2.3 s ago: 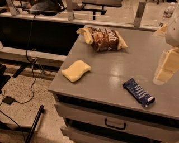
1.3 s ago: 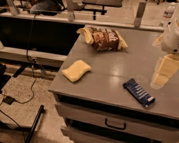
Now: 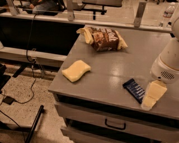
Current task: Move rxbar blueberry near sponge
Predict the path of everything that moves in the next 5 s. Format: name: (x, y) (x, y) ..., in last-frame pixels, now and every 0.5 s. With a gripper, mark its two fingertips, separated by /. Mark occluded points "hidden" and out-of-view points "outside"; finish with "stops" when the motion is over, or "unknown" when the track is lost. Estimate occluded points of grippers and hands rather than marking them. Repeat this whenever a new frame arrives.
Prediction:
robot gripper with yellow fingers: (145, 108)/(151, 72) (144, 105)/(148, 77) (143, 107)/(148, 77) (142, 112)/(149, 76) (139, 114)/(147, 80) (140, 107)/(144, 85) (141, 101)/(143, 89) (141, 101)/(143, 89) (141, 101)/(143, 89) (141, 101)/(143, 89) (140, 102)/(142, 90)

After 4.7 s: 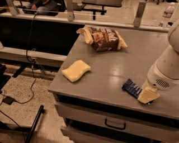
blue rxbar blueberry bar: (138, 92) (137, 93) (137, 92) (137, 92) (136, 91) (133, 82) (126, 77) (117, 75) (110, 75) (107, 76) (103, 78)
robot gripper with yellow fingers: (141, 101)/(143, 89) (140, 102)/(142, 90) (140, 102)/(142, 90) (140, 101)/(142, 89) (140, 101)/(141, 89) (136, 91)/(138, 79) (129, 85)/(131, 73) (121, 83)/(122, 72) (114, 83)/(115, 72) (111, 84)/(112, 72) (107, 84)/(108, 73)

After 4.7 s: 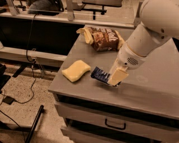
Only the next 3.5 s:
blue rxbar blueberry bar: (106, 77) (101, 78) (100, 79) (99, 79) (99, 80) stops
robot gripper with yellow fingers: (110, 84)/(111, 73) (106, 85)/(107, 74) (104, 85)/(105, 74) (103, 85)/(104, 75) (103, 87)/(104, 73) (103, 90)/(106, 68) (107, 94)/(112, 59) (118, 92)/(119, 56)

